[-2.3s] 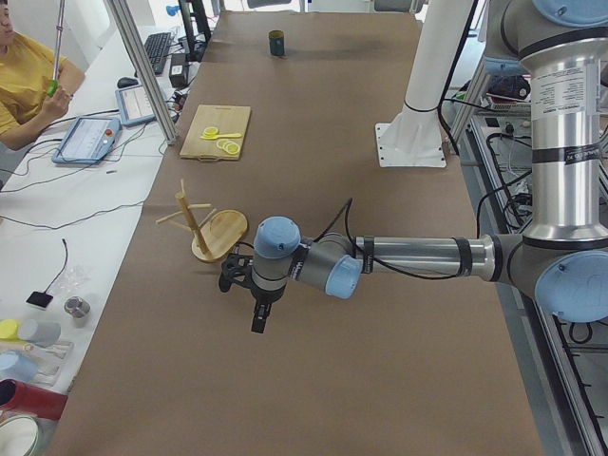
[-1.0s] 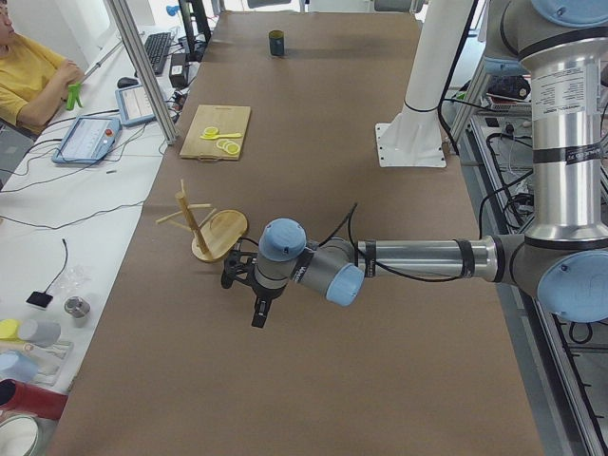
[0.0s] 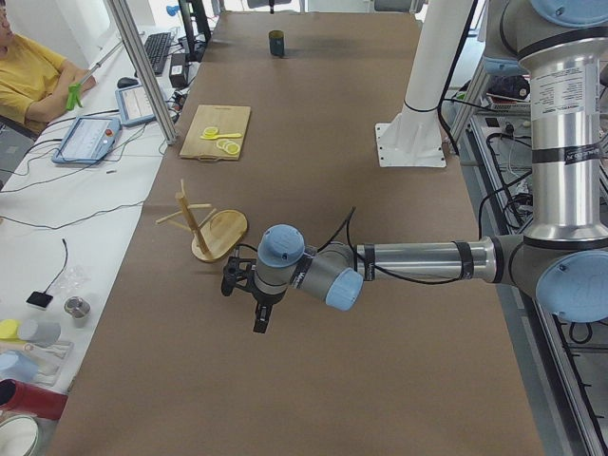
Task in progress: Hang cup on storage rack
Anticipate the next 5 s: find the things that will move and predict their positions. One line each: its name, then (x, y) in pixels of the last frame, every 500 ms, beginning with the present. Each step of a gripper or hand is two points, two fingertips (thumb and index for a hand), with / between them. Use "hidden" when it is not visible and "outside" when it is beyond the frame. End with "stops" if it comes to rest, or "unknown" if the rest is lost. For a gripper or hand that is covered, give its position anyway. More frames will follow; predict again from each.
dark teal mug with yellow interior: (276, 43) (276, 43) (276, 44) (276, 54) (275, 65) (276, 77) (293, 105) (306, 123) (311, 133) (311, 137) (312, 139)
robot's left gripper: (259, 325)/(266, 293) (258, 324)/(265, 292) (258, 323)/(265, 291) (258, 324)/(265, 292) (258, 323)/(265, 291) (256, 320)/(264, 289) (256, 316)/(264, 284) (255, 313)/(264, 281) (255, 311)/(264, 280) (255, 308)/(264, 277) (255, 287)/(266, 258)
robot's right gripper: (273, 8)/outside (273, 24)/(274, 16) (275, 32)/(275, 24) (276, 35)/(276, 30) (270, 37)/(270, 36) (277, 67)/(277, 67) (295, 97)/(295, 96) (308, 117)/(308, 117) (311, 124)/(311, 123) (311, 124)/(310, 123) (312, 122)/(306, 113)

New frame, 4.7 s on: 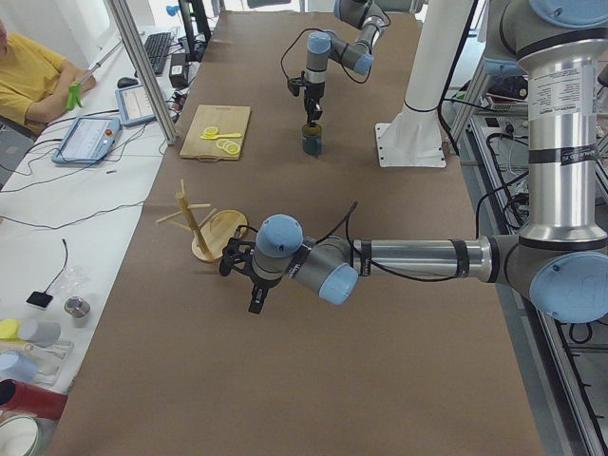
hand on the left: (85, 75)/(95, 82) (85, 75)/(95, 82) (85, 75)/(95, 82) (85, 75)/(95, 82) (85, 75)/(95, 82) (85, 75)/(95, 82) (85, 75)/(95, 82) (85, 75)/(95, 82) (75, 70)/(83, 75) (45, 55)/(49, 53) (14, 40)/(15, 32)
robot's left gripper: (255, 305)/(264, 274) (254, 272)/(265, 244) (249, 215)/(266, 192) (266, 173)/(284, 157) (288, 148)/(305, 135) (301, 145)/(317, 133) (314, 146)/(331, 136) (316, 150)/(332, 140) (313, 149)/(328, 139) (310, 149)/(324, 140) (309, 149)/(321, 141)
robot's right gripper: (312, 124)/(310, 122) (309, 115)/(302, 105) (295, 85)/(289, 76) (284, 54)/(279, 45) (283, 28)/(278, 20) (286, 17)/(284, 9) stops

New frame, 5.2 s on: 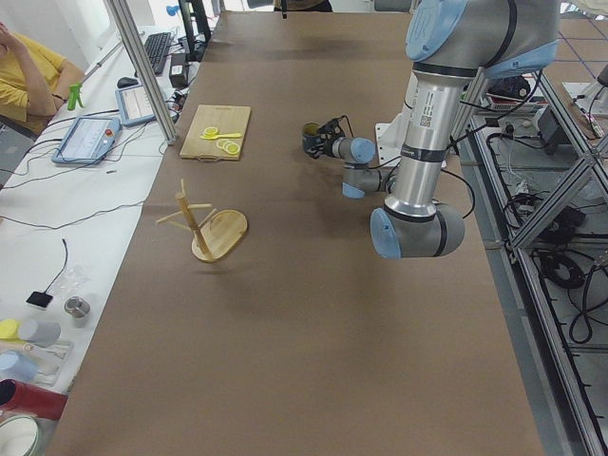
dark teal mug with yellow interior: (312, 139) (311, 138) (309, 137) (298, 130) (283, 125) (250, 127) (217, 130) (194, 135) (187, 146) (180, 156) (179, 167)
hand on the left: (2, 34)/(1, 24) (38, 48)/(43, 47) (70, 60)/(81, 68) (71, 61)/(82, 70) stops
robot's left gripper: (309, 149)/(320, 141) (310, 149)/(317, 144) (311, 147)/(316, 144) (308, 139)/(312, 136) (290, 136)/(292, 132) (260, 132)/(260, 127) (231, 133)/(229, 128) (206, 139)/(202, 136) (199, 150)/(195, 148) (196, 154)/(191, 153) (195, 165)/(191, 164)

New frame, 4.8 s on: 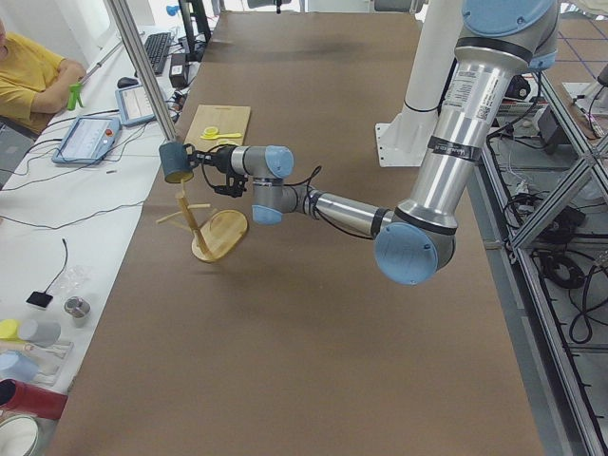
dark teal mug with yellow interior: (176, 162) (183, 175) (184, 181) (185, 186) (185, 190) stops
robot's left gripper: (194, 160)/(189, 159) (199, 172)/(194, 171) (203, 179)/(198, 179) (209, 186)/(202, 185) (221, 183)/(198, 181) (229, 182)/(209, 170) (234, 197)/(223, 171) (236, 230)/(239, 200) (216, 267)/(227, 240) (203, 314)/(219, 290) (232, 331)/(246, 301)

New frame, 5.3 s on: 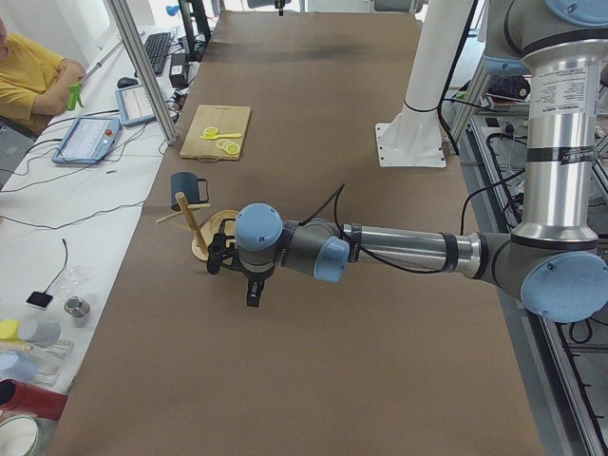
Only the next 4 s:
robot's left gripper: (255, 299)/(261, 266) (264, 298)/(268, 264) (266, 308)/(270, 275) (266, 305)/(271, 273) (264, 314)/(269, 282) (260, 317)/(265, 285) (257, 312)/(263, 280) (258, 316)/(264, 284) (264, 324)/(268, 291)
robot's right gripper: (282, 10)/(277, 3) (289, 9)/(286, 2) (292, 1)/outside (292, 1)/outside (290, 4)/outside (283, 2)/outside outside stops

